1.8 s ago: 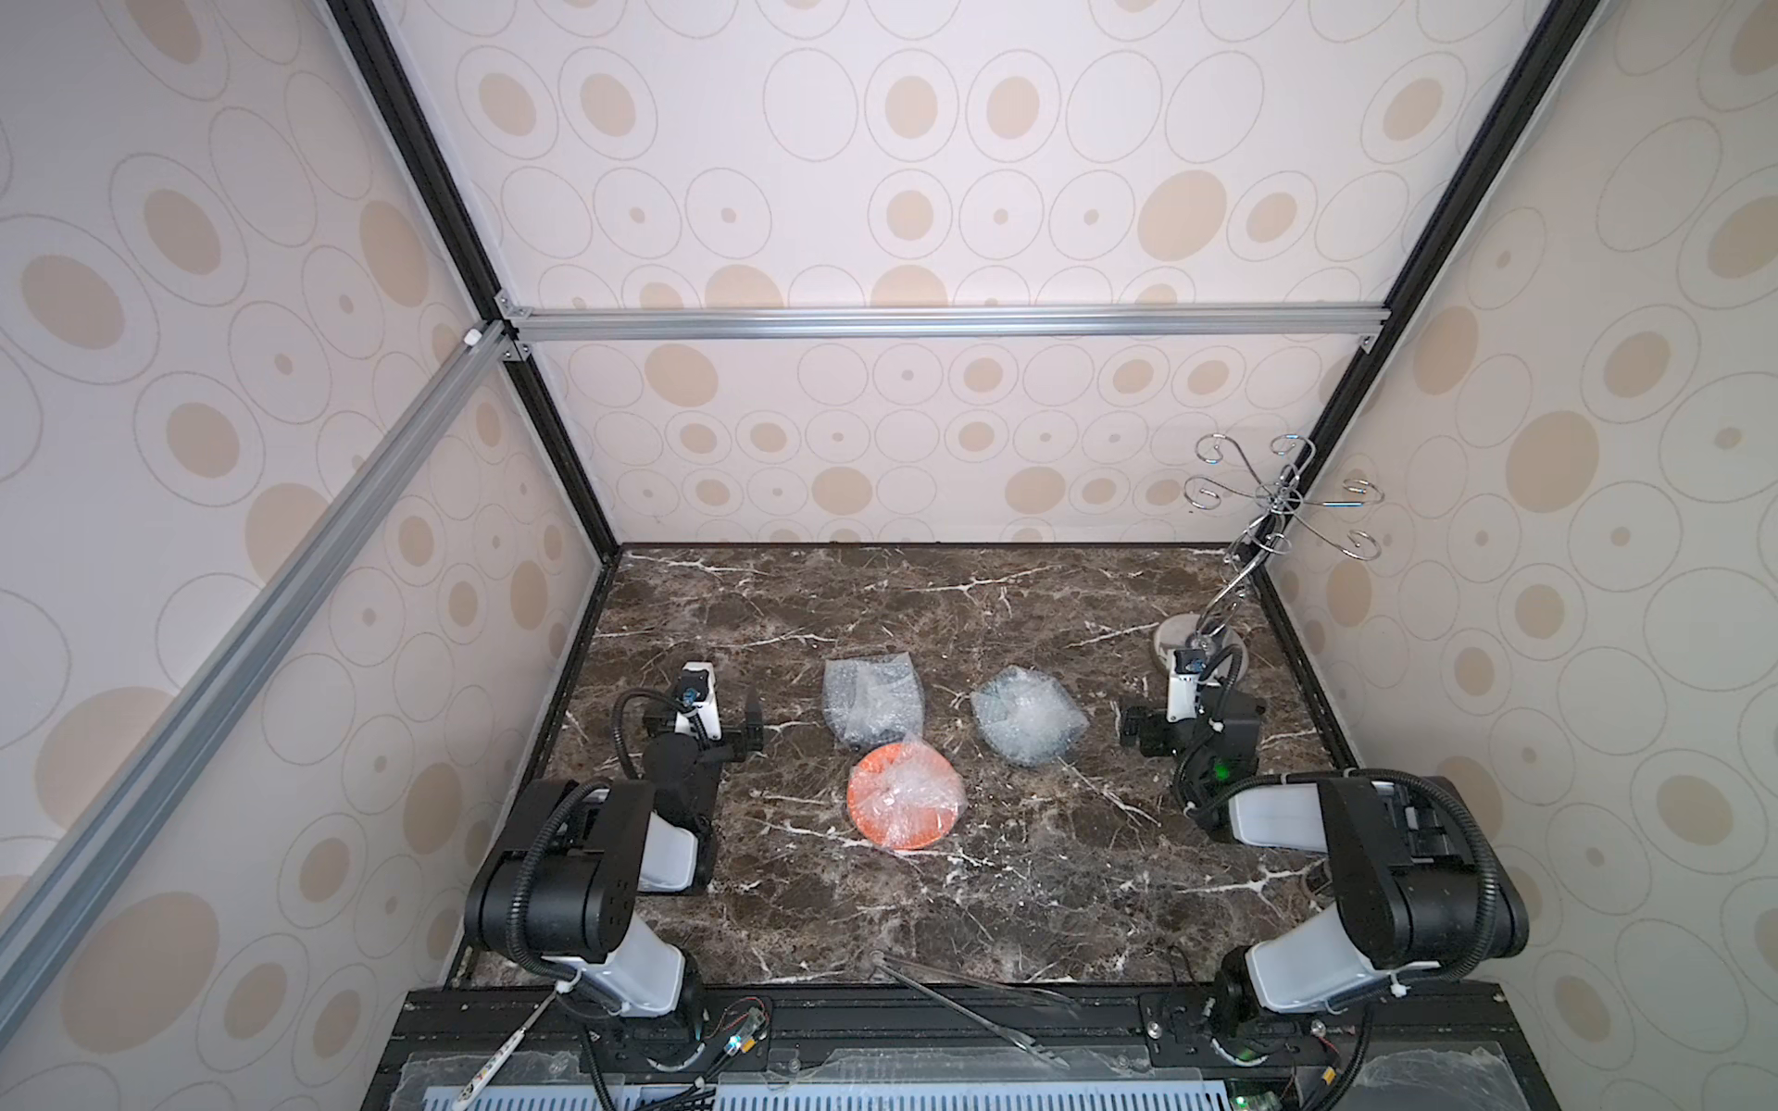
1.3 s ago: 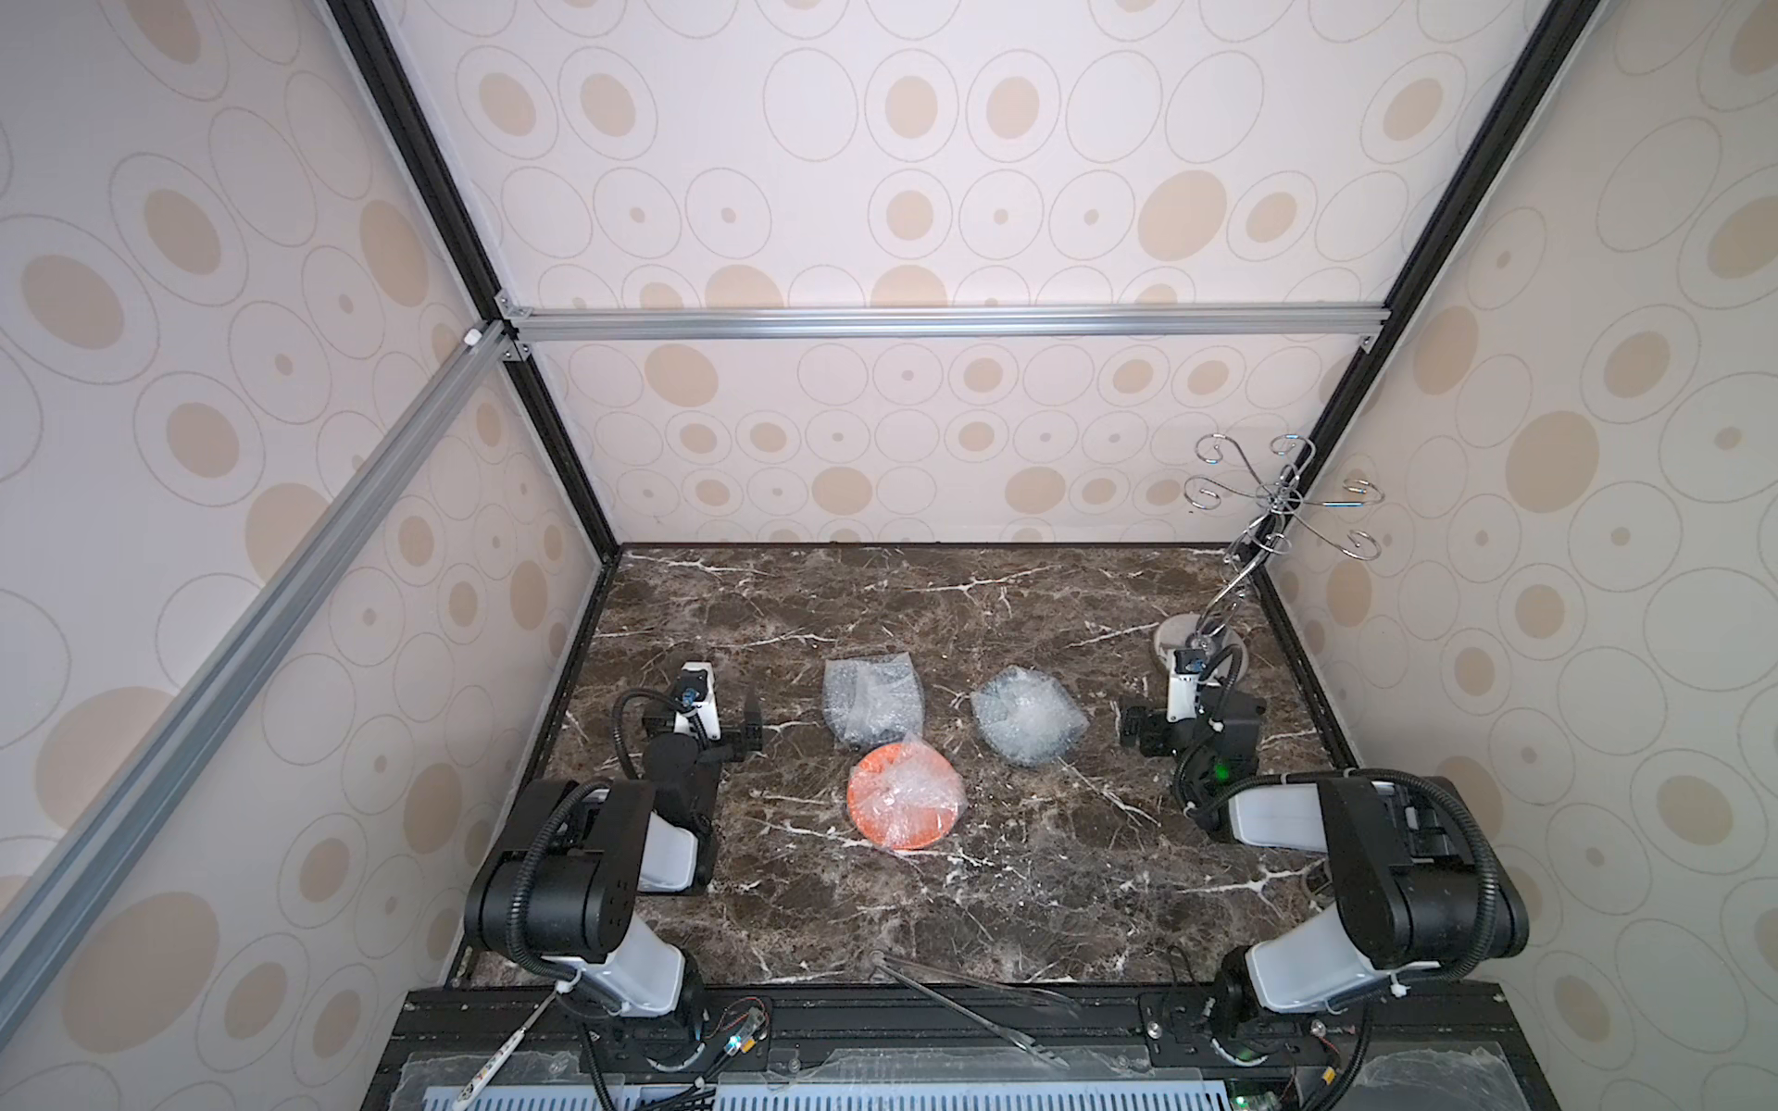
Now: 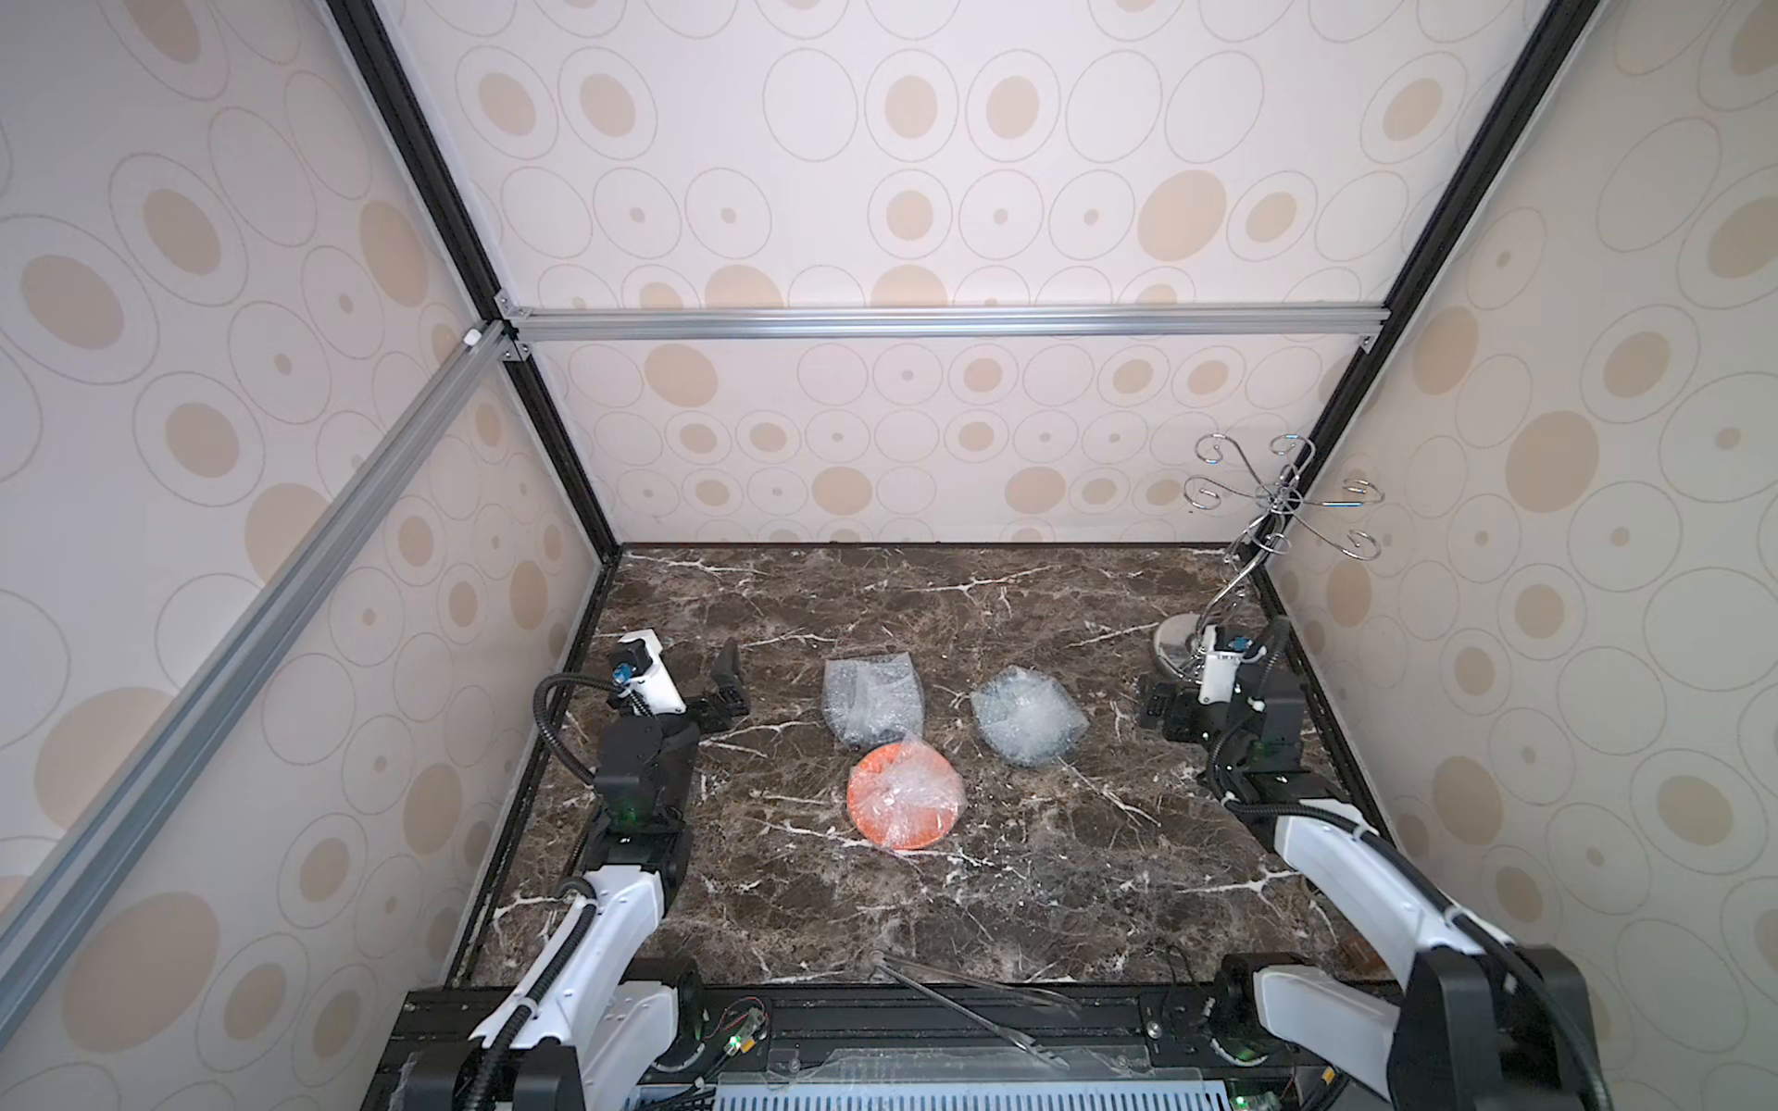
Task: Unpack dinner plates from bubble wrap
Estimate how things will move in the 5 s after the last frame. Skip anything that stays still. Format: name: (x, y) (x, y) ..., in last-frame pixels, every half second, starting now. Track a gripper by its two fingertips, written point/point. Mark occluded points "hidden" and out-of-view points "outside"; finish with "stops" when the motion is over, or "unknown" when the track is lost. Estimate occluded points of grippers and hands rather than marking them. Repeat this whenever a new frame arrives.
robot's left gripper: (657, 655)/(729, 642) (682, 705)/(742, 677) (720, 739)/(776, 709) (785, 768)/(844, 749) (802, 799)/(862, 779) (805, 818)/(858, 798) (829, 814)/(866, 799) (838, 819)/(867, 805) (844, 815)/(867, 804) stops
robot's right gripper: (1147, 676)/(1215, 681) (1131, 697)/(1190, 704) (1098, 721)/(1148, 719) (1001, 786)/(1053, 756) (950, 784)/(991, 759) (926, 787)/(959, 766) (911, 790)/(941, 770) (906, 794)/(934, 774) stops

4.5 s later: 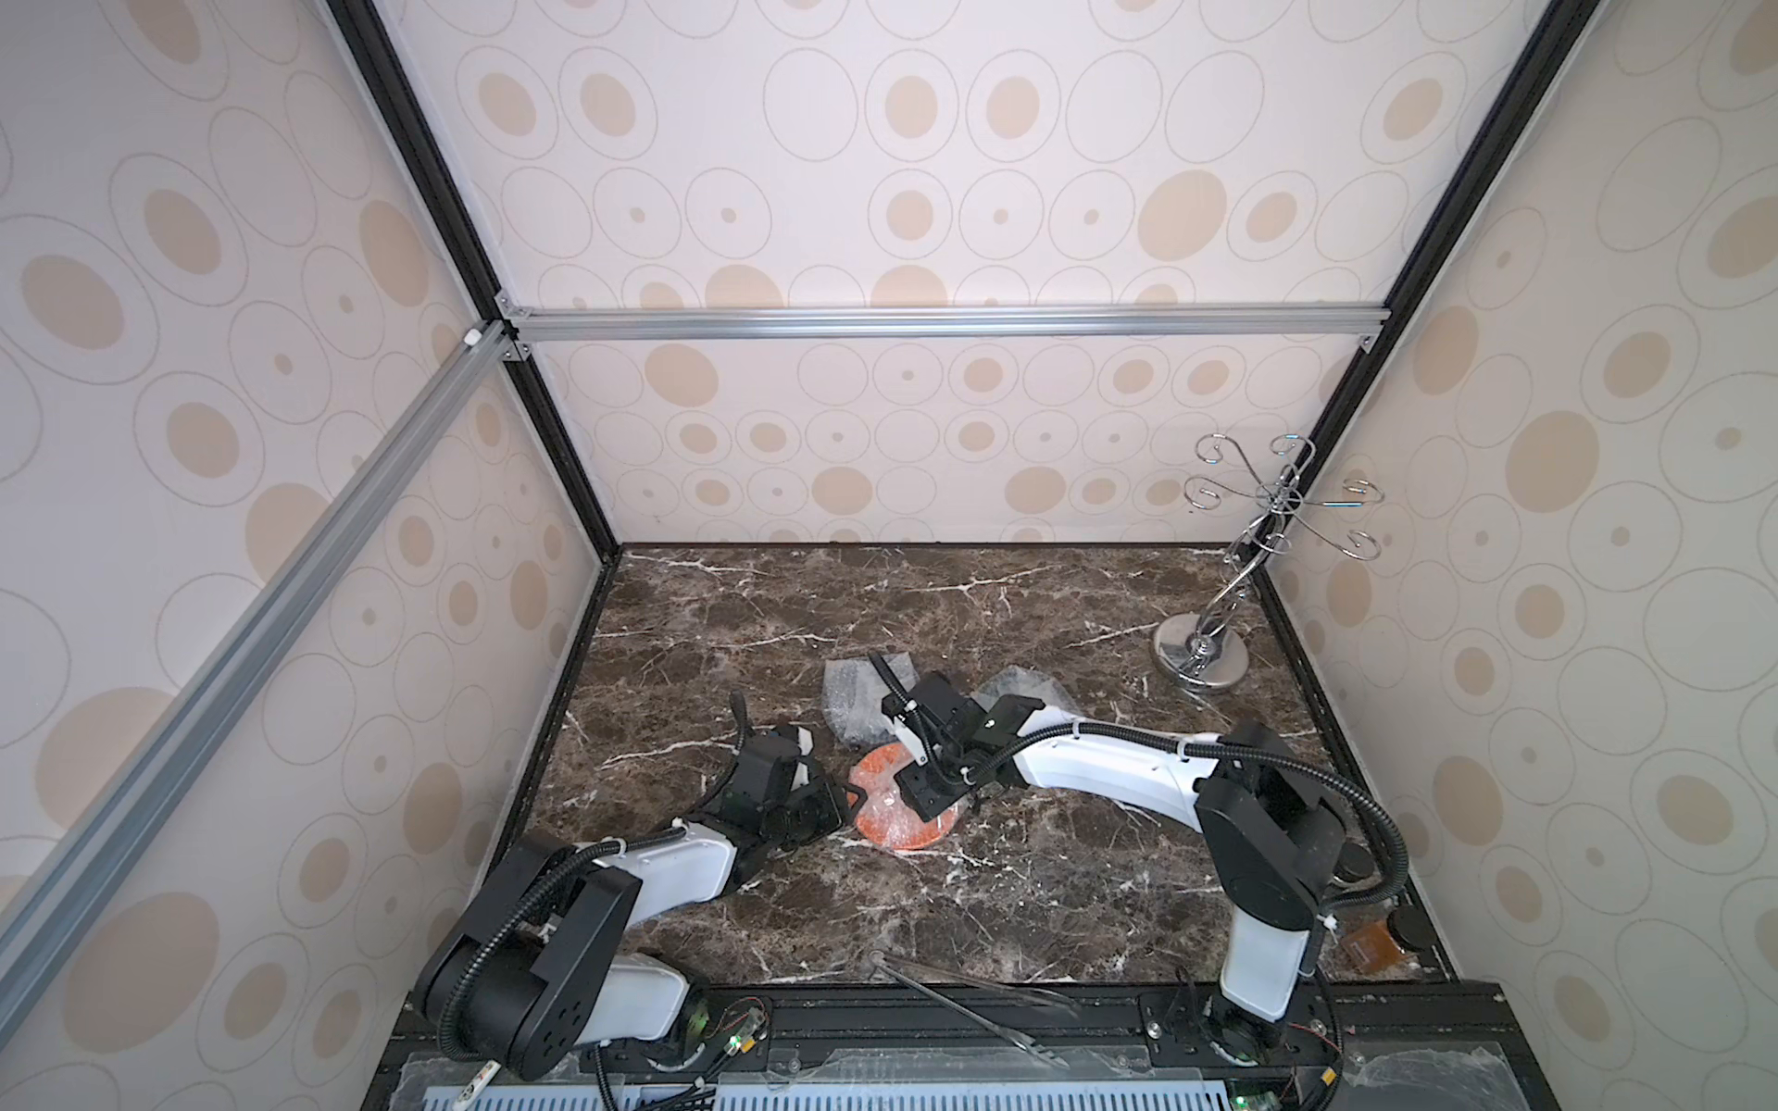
robot's left gripper: (847, 808)/(866, 797) (851, 807)/(863, 800) (852, 804)/(859, 800) (848, 804)/(854, 800) (845, 811)/(851, 808) (846, 809)/(851, 805) (838, 806)/(840, 804) (834, 808)/(836, 807) (827, 811)/(835, 807) (812, 811)/(845, 793) (815, 834)/(842, 816)

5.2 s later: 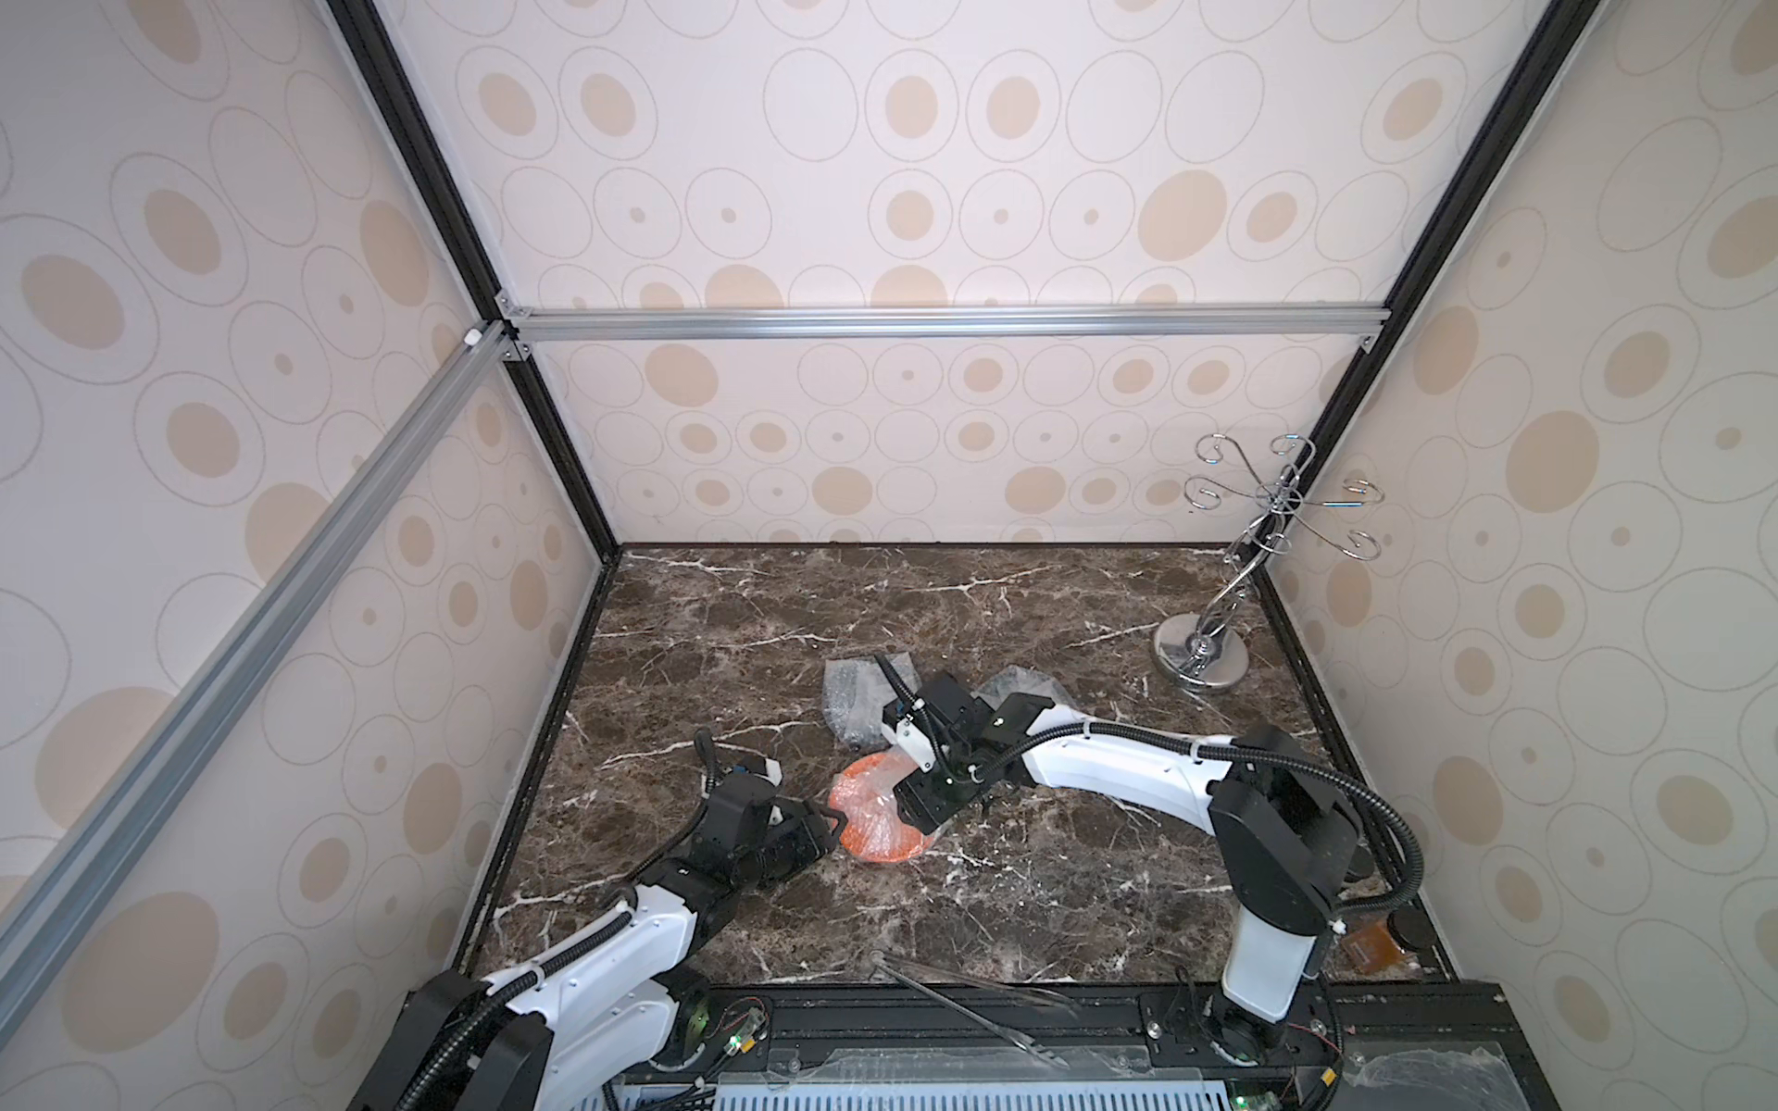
robot's right gripper: (900, 815)/(933, 789) (894, 820)/(924, 796) (889, 813)/(913, 794) (898, 805)/(898, 805) (889, 807)/(889, 807) (886, 797)/(886, 797) (889, 791)/(889, 791) (892, 785)/(892, 785) (898, 778)/(898, 778) (869, 764)/(884, 761) (870, 790)/(899, 775)

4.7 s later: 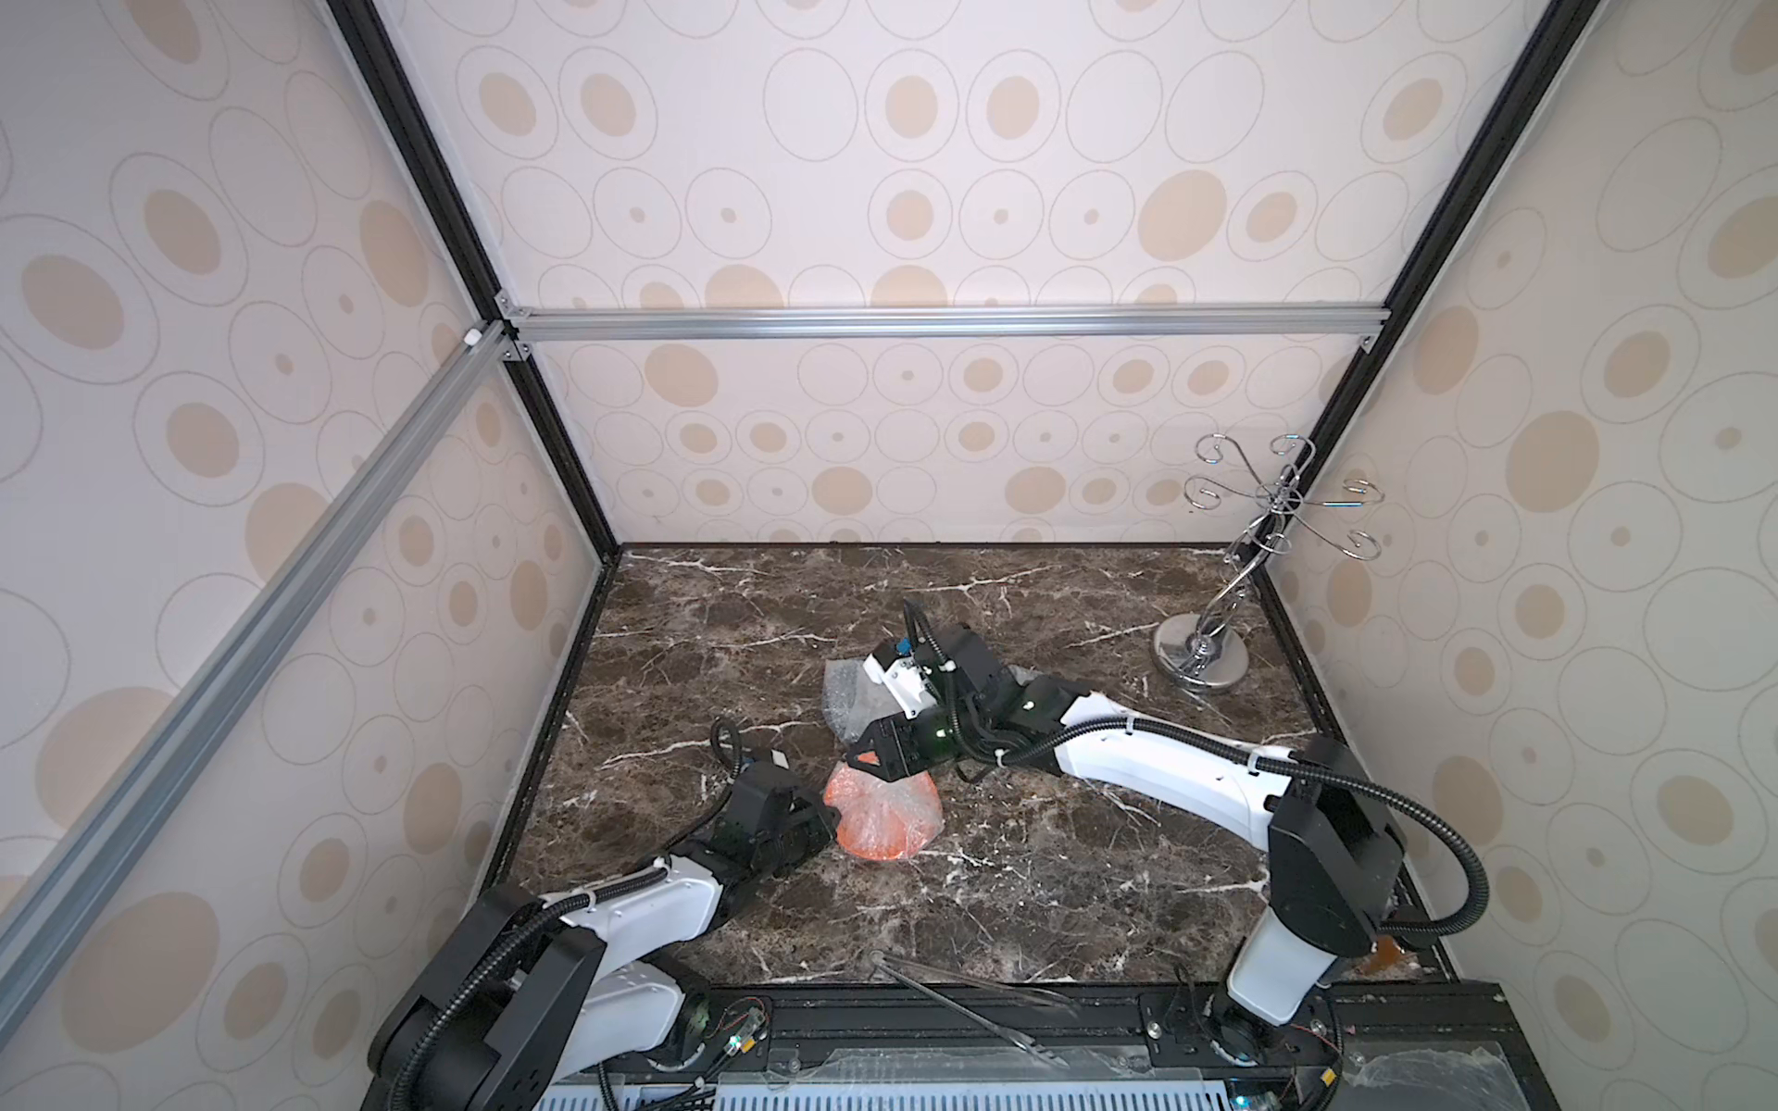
robot's left gripper: (834, 819)/(836, 818) (831, 822)/(834, 820) (829, 824)/(831, 822) (829, 824)/(831, 822) (829, 823)/(832, 821) (829, 824)/(831, 822) (828, 822)/(830, 820) (812, 823)/(842, 801) (797, 843)/(837, 814) (808, 848)/(848, 819) (822, 840)/(850, 821)
robot's right gripper: (849, 759)/(873, 749) (868, 800)/(902, 783) (854, 787)/(890, 770) (850, 801)/(879, 787) (866, 796)/(866, 796) (865, 793)/(865, 793) (864, 789)/(864, 789) (847, 781)/(847, 781) (859, 773)/(859, 773) (871, 790)/(871, 790) (870, 789)/(870, 789)

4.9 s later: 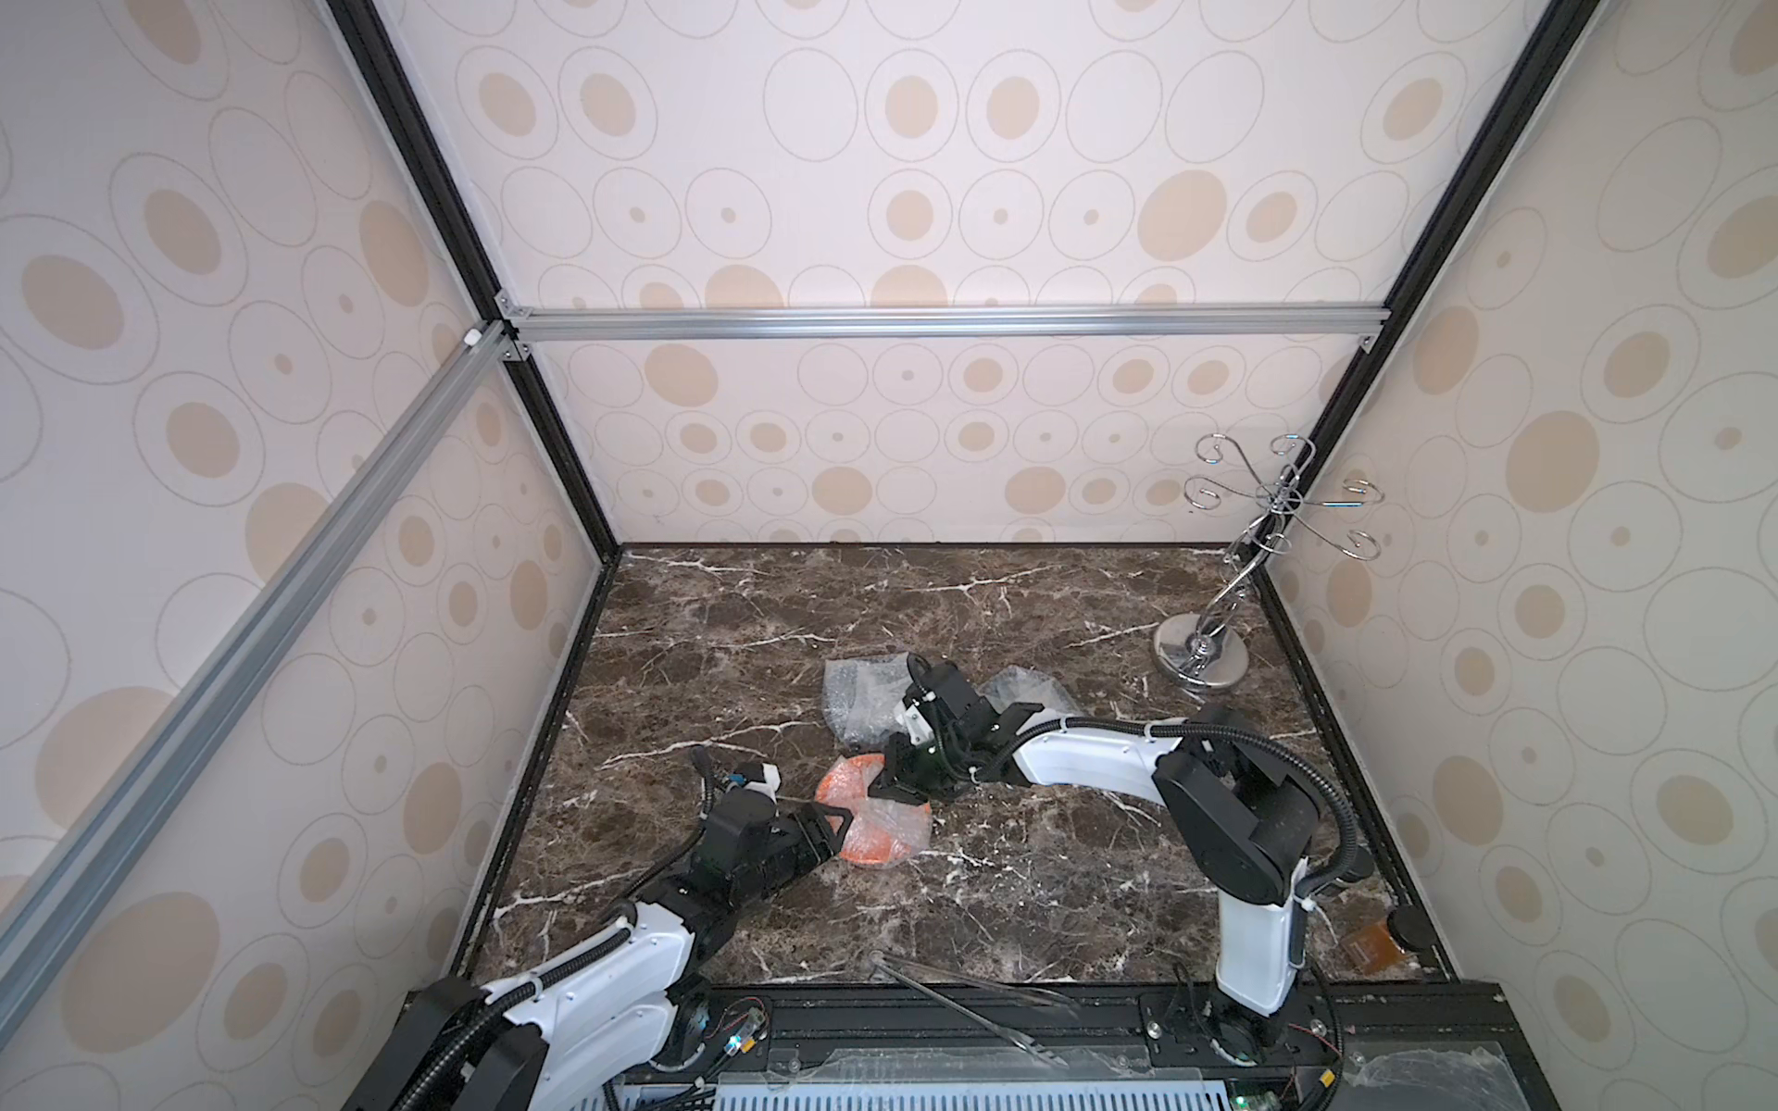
robot's right gripper: (870, 790)/(870, 790) (870, 789)/(871, 789) (868, 787)/(868, 787) (861, 783)/(861, 783) (866, 780)/(866, 780) (869, 751)/(869, 751) (898, 745)/(901, 748) (942, 711)/(966, 717) (938, 739)/(967, 735) (918, 767)/(945, 762) (902, 778)/(924, 776)

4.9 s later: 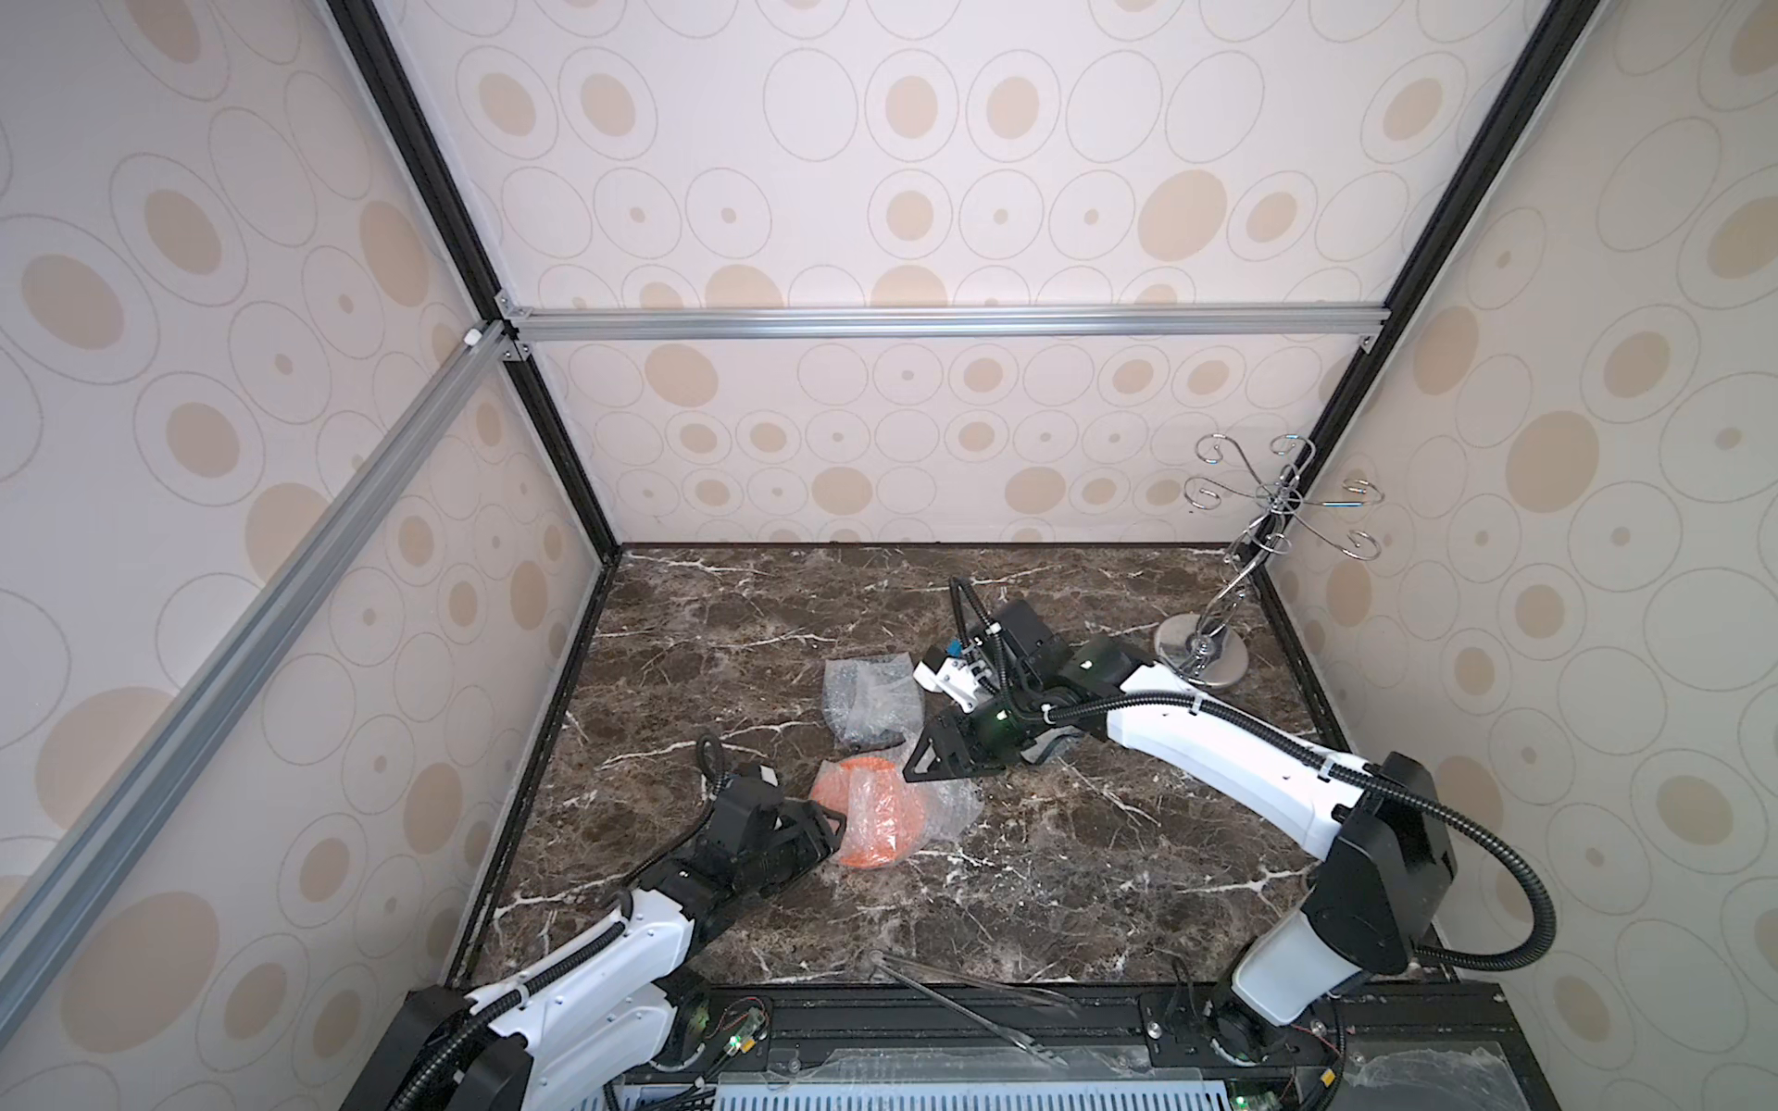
robot's left gripper: (812, 849)/(844, 824) (797, 855)/(849, 818) (796, 830)/(855, 801) (811, 785)/(875, 768) (830, 769)/(890, 762) (831, 792)/(888, 793) (850, 802)/(891, 802) (876, 797)/(883, 797) (872, 823)/(879, 823) (889, 830)/(892, 830) (884, 836)/(913, 839)
robot's right gripper: (904, 778)/(925, 776) (906, 778)/(929, 775) (893, 790)/(919, 786) (899, 788)/(925, 784) (927, 773)/(952, 772) (928, 776)/(953, 775) (933, 782)/(959, 782) (941, 744)/(969, 741) (924, 723)/(952, 718) (905, 735)/(932, 728) (921, 802)/(948, 793)

